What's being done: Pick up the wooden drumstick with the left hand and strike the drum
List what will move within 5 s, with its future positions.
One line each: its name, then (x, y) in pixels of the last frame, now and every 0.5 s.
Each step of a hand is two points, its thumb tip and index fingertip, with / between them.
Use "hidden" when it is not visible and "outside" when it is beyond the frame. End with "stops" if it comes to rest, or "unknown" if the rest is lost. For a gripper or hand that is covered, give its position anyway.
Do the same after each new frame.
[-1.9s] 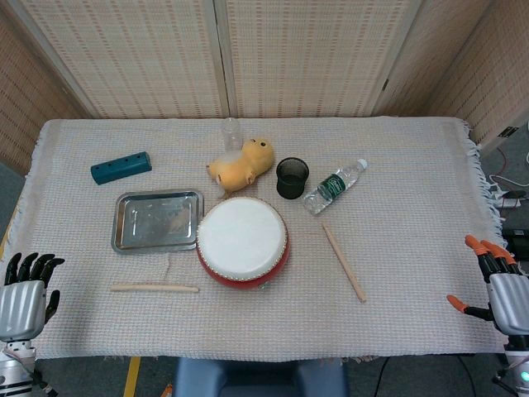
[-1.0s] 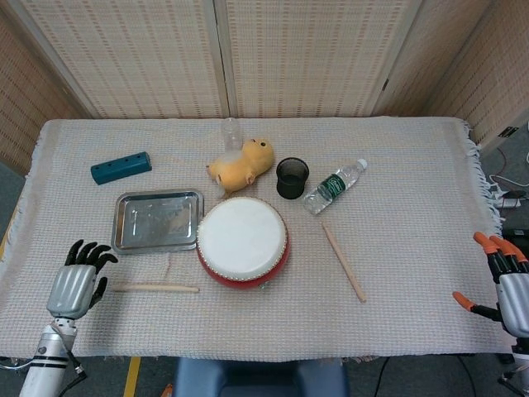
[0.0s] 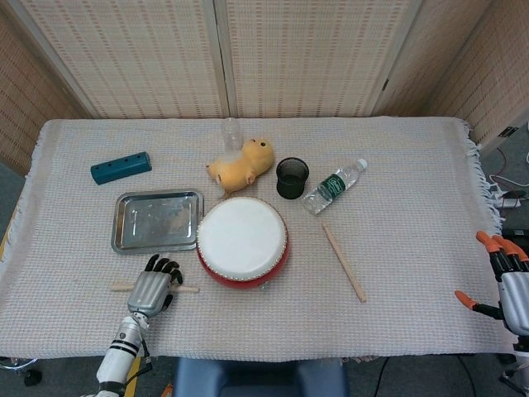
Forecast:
wooden drumstick: (155, 288) (155, 288) (157, 287) (155, 283) (144, 272) (131, 264) (120, 265) (111, 267) (119, 266) (126, 262) (129, 256)
left hand: (171, 295)/(181, 282) (173, 290)/(181, 283) (174, 292)/(181, 285) (170, 288)/(174, 281) (152, 275)/(156, 262) (130, 264)/(142, 249) (120, 263)/(140, 252) (124, 260)/(142, 251) (142, 258)/(154, 254) (152, 257)/(159, 255) (148, 252)/(158, 254)
right hand: (456, 292)/(478, 234) (456, 293)/(477, 235) (456, 294)/(476, 235) (455, 294)/(474, 235) (456, 290)/(477, 231) (459, 284)/(482, 223) (458, 283)/(480, 222) stops

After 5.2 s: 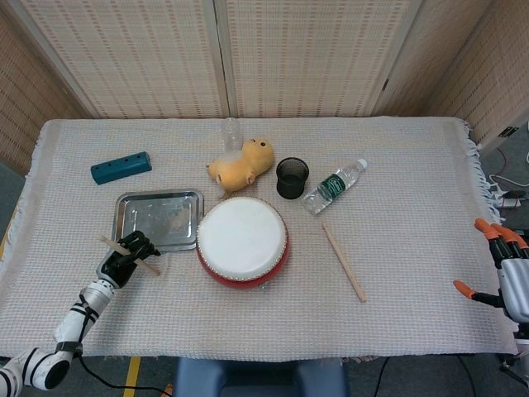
wooden drumstick: (130, 256) (129, 254) (131, 250) (133, 250) (137, 251) (139, 254) (141, 240) (138, 238) (133, 229) (176, 231) (201, 236)
left hand: (143, 249)/(160, 254) (152, 249)/(157, 257) (156, 249)/(151, 260) (165, 256)/(151, 265) (174, 264)/(157, 269) (177, 267)/(160, 273) (173, 261)/(155, 275) (162, 254)/(146, 272) (152, 239)/(133, 256) (170, 231)/(157, 246) (184, 226)/(170, 244)

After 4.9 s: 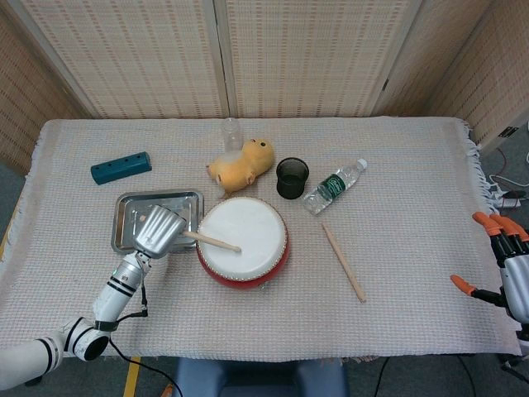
wooden drumstick: (201, 237) (201, 231) (202, 232) (201, 227) (198, 224) (196, 218) (199, 221) (200, 221) (199, 220) (197, 224) (194, 218)
left hand: (184, 227)/(169, 246) (184, 222)/(171, 237) (186, 221)/(173, 237) (184, 215)/(171, 232) (182, 214)/(170, 230) (182, 210)/(169, 228) (185, 211)/(172, 229) (185, 212)/(172, 230) (186, 212)/(172, 231) (183, 214)/(170, 232) (181, 210)/(168, 229)
right hand: (452, 277)/(474, 215) (454, 278)/(475, 216) (451, 285)/(468, 223) (449, 293)/(460, 231) (449, 292)/(460, 230) (450, 290)/(460, 228) (451, 288)/(462, 226) stops

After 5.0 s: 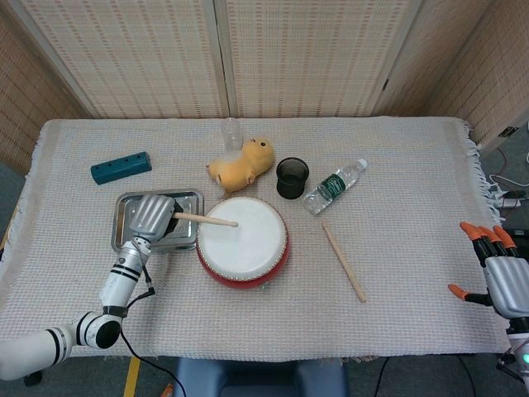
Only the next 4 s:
wooden drumstick: (194, 218) (192, 213) (192, 222) (174, 201) (158, 198) (167, 200) (174, 204) (173, 207) (171, 212)
left hand: (181, 210)/(168, 229) (179, 207)/(166, 227) (178, 213)/(165, 229) (163, 197)/(154, 217) (148, 197)/(142, 212) (155, 200)/(154, 204) (159, 208)/(168, 189) (158, 214)/(165, 175) (159, 214)/(164, 170)

